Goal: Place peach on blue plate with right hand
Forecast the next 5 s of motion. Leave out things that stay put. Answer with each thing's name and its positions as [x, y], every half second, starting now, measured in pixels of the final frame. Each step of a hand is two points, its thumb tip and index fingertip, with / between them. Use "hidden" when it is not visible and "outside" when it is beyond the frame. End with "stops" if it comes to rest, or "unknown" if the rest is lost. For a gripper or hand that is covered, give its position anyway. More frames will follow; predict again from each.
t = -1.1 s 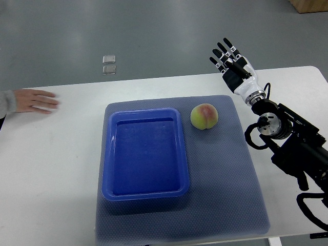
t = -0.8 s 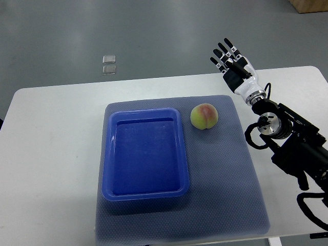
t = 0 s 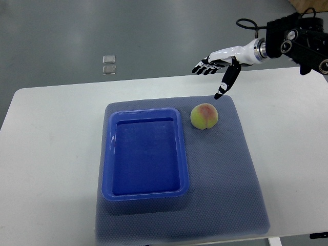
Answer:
yellow-red peach: [204, 116] [204, 116] [204, 116] [211, 74] [191, 78] [156, 111] [143, 131] [144, 141] [146, 151] stops
right black-and-white robot hand: [217, 97]/[194, 71] [212, 120]/[188, 98] [209, 128]/[188, 108] [215, 86]/[194, 68] [195, 90]/[175, 73] [159, 123]/[140, 106] [145, 138]/[125, 120] [147, 144]/[123, 123] [148, 149]/[122, 125] [141, 90]/[123, 57] [233, 50]/[227, 27]

